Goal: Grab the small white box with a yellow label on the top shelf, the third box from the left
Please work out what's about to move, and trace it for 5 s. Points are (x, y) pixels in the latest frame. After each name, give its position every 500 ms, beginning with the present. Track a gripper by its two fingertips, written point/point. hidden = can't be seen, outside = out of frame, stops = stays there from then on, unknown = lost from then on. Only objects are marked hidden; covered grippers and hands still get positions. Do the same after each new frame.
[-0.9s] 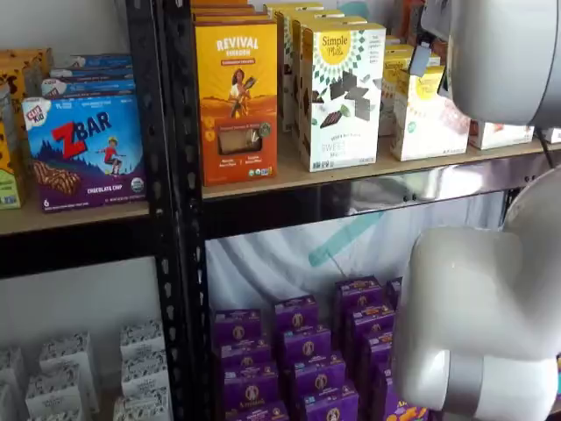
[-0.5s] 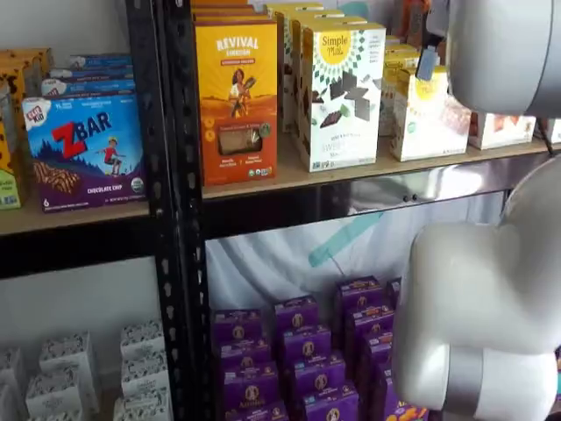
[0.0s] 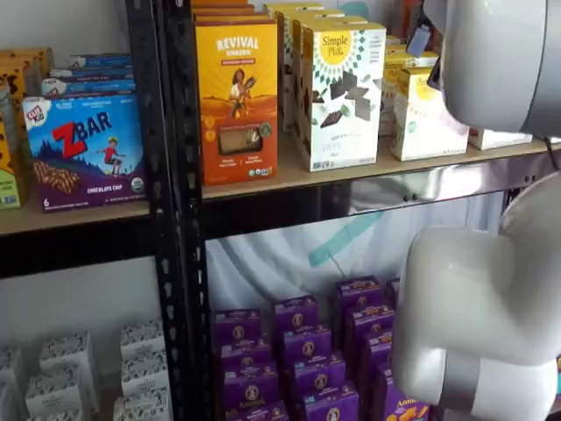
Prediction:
robot gripper with black fingers: (413, 55)/(433, 87) (410, 60)/(431, 93) (410, 65)/(433, 97) (412, 72)/(436, 103) (412, 76)/(435, 108) (413, 78)/(431, 109) (415, 80)/(431, 109) (417, 88)/(429, 110) (421, 99)/(428, 110) (422, 102)/(428, 109) (427, 104)/(433, 112)

